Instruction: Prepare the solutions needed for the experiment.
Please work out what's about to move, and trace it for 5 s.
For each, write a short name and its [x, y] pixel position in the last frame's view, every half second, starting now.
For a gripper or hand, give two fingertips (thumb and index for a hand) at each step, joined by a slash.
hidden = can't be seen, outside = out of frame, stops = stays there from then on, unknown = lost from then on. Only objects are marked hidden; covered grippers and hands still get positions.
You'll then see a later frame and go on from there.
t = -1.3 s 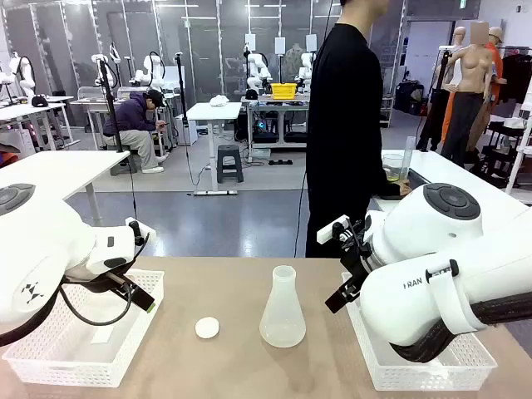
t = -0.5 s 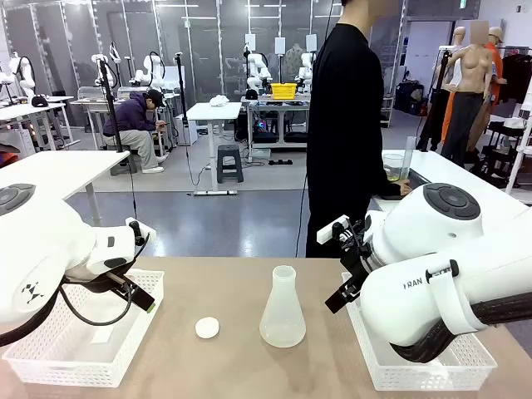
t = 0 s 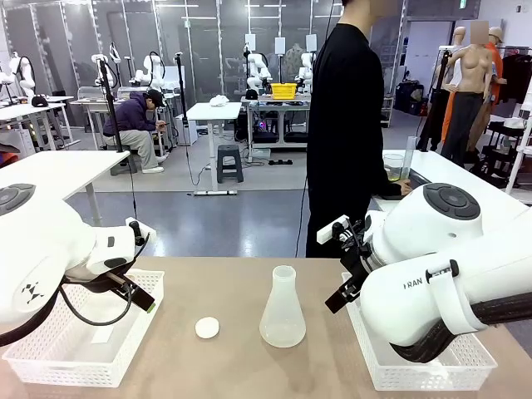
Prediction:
clear graduated cylinder: [406, 165] hidden hidden hidden hidden hidden [408, 165] [408, 164] [403, 162] [393, 158] [380, 157]
clear plastic measuring beaker: [392, 167] hidden hidden hidden [392, 167] [392, 167] [393, 167] [394, 167] [391, 165] [386, 159] [385, 158]
hand on the left: [408, 181]/[412, 190] outside outside outside outside outside outside [410, 170]/[415, 176] [405, 169]/[408, 176] [396, 164]/[398, 172] [384, 163]/[386, 171]
robot's left gripper: [150, 308]/[123, 289] [151, 307]/[124, 289] [167, 266]/[144, 261] [168, 270]/[144, 264] [175, 263]/[155, 264] [189, 248]/[182, 264] [155, 226]/[158, 252] [135, 215]/[140, 249] [124, 210]/[131, 245] stops
robot's right gripper: [359, 286]/[330, 307] [358, 286]/[329, 307] [354, 259]/[323, 264] [353, 253]/[323, 253] [343, 252]/[314, 247] [323, 251]/[303, 229] [335, 247]/[327, 213] [352, 243]/[351, 205] [360, 246]/[360, 206] [360, 246]/[360, 206] [361, 221]/[359, 190]

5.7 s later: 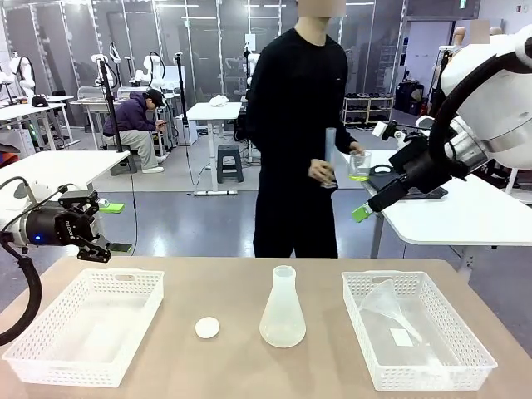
clear graduated cylinder: [329, 158] [272, 163] [242, 169] [239, 189] [240, 203] [233, 209] [225, 213] [217, 216] [215, 220] stops
clear plastic measuring beaker: [360, 165] [305, 172] [276, 181] [279, 205] [295, 224] [290, 228] [281, 222] [282, 221] [284, 218] [281, 218] [273, 227]
hand on the left: [332, 166]/[333, 176] [275, 170]/[277, 182] [247, 175]/[246, 189] [245, 195]/[242, 210] [247, 209]/[242, 226] [240, 215]/[234, 235] [231, 220]/[228, 239] [224, 222]/[222, 241] [222, 225]/[221, 244] stops
hand on the right: [360, 151]/[364, 155] [309, 155]/[315, 160] [284, 163]/[289, 172] [289, 183]/[294, 193] [305, 200]/[313, 210] [300, 204]/[307, 213] [290, 198]/[297, 206] [288, 197]/[296, 203] [288, 195]/[296, 200] [284, 195]/[293, 200] [279, 202]/[288, 208]
robot's right gripper: [364, 211]/[354, 217] [368, 216]/[359, 218] [372, 252]/[370, 272] [371, 261]/[372, 284] [371, 261]/[373, 284] [381, 262]/[387, 286] [374, 265]/[382, 288] [381, 272]/[395, 293] [377, 282]/[394, 301] [384, 293]/[397, 304] [386, 296]/[391, 300]

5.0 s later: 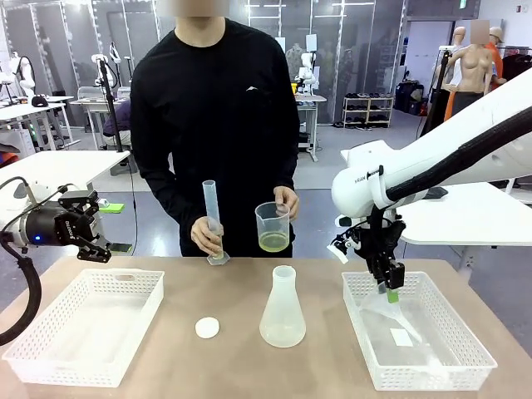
clear plastic funnel: [388, 308] [387, 301] [388, 279] [397, 243] [406, 223] [412, 217] [417, 211] [368, 204] [318, 197] [279, 194] [285, 206]
clear graduated cylinder: [214, 223] [216, 220] [220, 220] [223, 221] [225, 222] [228, 222] [231, 222] stops
hand on the left: [221, 229]/[219, 247] [223, 225]/[221, 244] [227, 226]/[225, 245] [230, 228]/[228, 246] [233, 228]/[230, 247] [236, 228]/[233, 246] [239, 228]/[236, 245] stops
hand on the right: [279, 202]/[288, 208] [274, 206]/[282, 214] [277, 208]/[285, 217] [281, 209]/[289, 218] [285, 209]/[292, 218] [288, 209]/[296, 217] stops
robot's right gripper: [386, 296]/[391, 300] [391, 295]/[392, 296] [389, 283]/[389, 284] [395, 238]/[395, 240] [420, 213]/[420, 214] [423, 216]/[423, 218] [422, 214]/[422, 217] [377, 198]/[377, 200] [304, 194]/[305, 197] [290, 198]/[290, 201] [291, 206]/[291, 209]

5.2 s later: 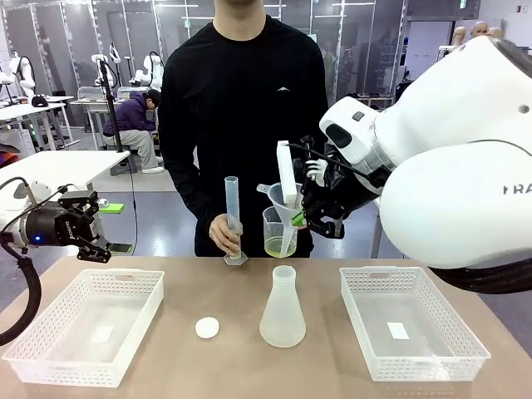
clear plastic funnel: [287, 211] [289, 221] [287, 232] [285, 243] [283, 253] [281, 261] [281, 265] [283, 265] stops
robot's right gripper: [294, 217]/[295, 220] [297, 227]/[297, 230] [294, 237]/[295, 240] [292, 250]/[292, 252] [288, 258]/[289, 261] [284, 267]/[284, 269] [285, 269]/[285, 272] [283, 263]/[285, 283] [285, 250]/[289, 290] stops

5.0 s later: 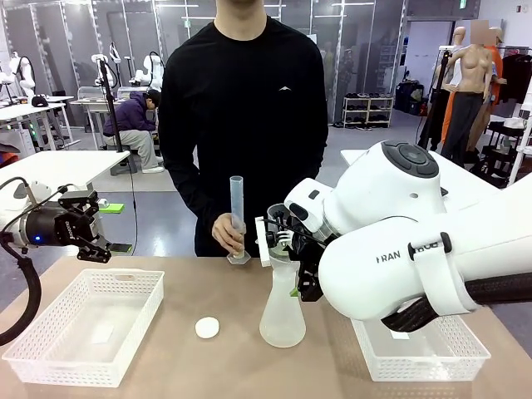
clear graduated cylinder: [238, 220] [233, 222] [225, 219] [227, 212] [237, 211] [238, 212] [239, 213] [240, 211] stops
clear plastic measuring beaker: [284, 229] [287, 228] [300, 218] [315, 208] [317, 218] [318, 220] stops
hand on the left: [244, 226]/[243, 243] [240, 228]/[238, 246] [227, 222]/[225, 240] [217, 206]/[216, 223] [222, 198]/[222, 213] [221, 195]/[222, 212] [220, 191]/[223, 210] [220, 188]/[224, 208] [220, 185]/[225, 206] stops
hand on the right: [294, 205]/[302, 213] [298, 203]/[306, 210] [308, 190]/[319, 198] [319, 178]/[332, 185] [317, 188]/[328, 191] [312, 191]/[323, 194] [307, 195]/[317, 196] [302, 195]/[313, 196] [297, 195]/[308, 196] [294, 196]/[304, 197] [292, 197]/[302, 198]
robot's right gripper: [286, 250]/[292, 292] [295, 227]/[305, 272] [360, 241]/[359, 279] [402, 259]/[392, 281] [389, 255]/[380, 280] [373, 258]/[358, 256] [391, 256]/[392, 229] [383, 260]/[392, 227] stops

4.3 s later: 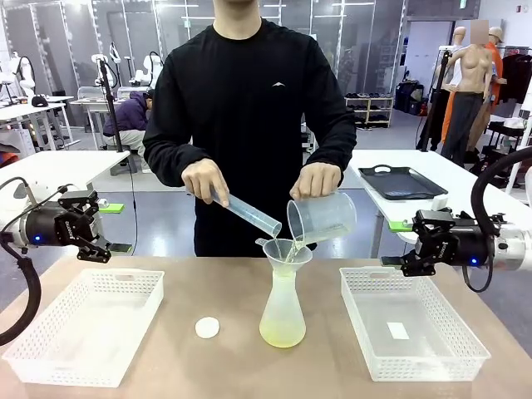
clear graduated cylinder: [242, 209] [242, 209] [243, 209] [244, 209] [222, 206] [220, 209] [210, 212] [214, 214] [250, 209] [341, 218] [368, 263]
clear plastic measuring beaker: [321, 219] [321, 219] [320, 220] [320, 221] [317, 215] [303, 230] [290, 225] [297, 221] [350, 220] [410, 252] [410, 289]
hand on the left: [220, 184]/[226, 205] [221, 183]/[227, 205] [221, 182]/[227, 204] [221, 181]/[228, 204] [215, 202]/[215, 223] [223, 216]/[226, 234] [211, 214]/[214, 232] [216, 216]/[219, 234] [250, 211]/[254, 229] [347, 219]/[351, 235] [370, 265]/[369, 281]
hand on the right: [294, 195]/[305, 196] [293, 196]/[303, 197] [291, 198]/[301, 198] [290, 199]/[299, 199] [321, 184]/[333, 188] [308, 204]/[317, 208] [300, 204]/[309, 208] [301, 200]/[309, 202] [341, 198]/[348, 199] [404, 223]/[415, 228] [408, 260]/[421, 261]
robot's right gripper: [381, 260]/[388, 227] [381, 260]/[388, 227] [381, 260]/[388, 227] [381, 260]/[388, 227] [381, 260]/[388, 227] [381, 260]/[388, 227] [381, 260]/[388, 227] [383, 259]/[386, 228] [387, 234]/[372, 215] [380, 221]/[353, 208] [382, 220]/[354, 207]

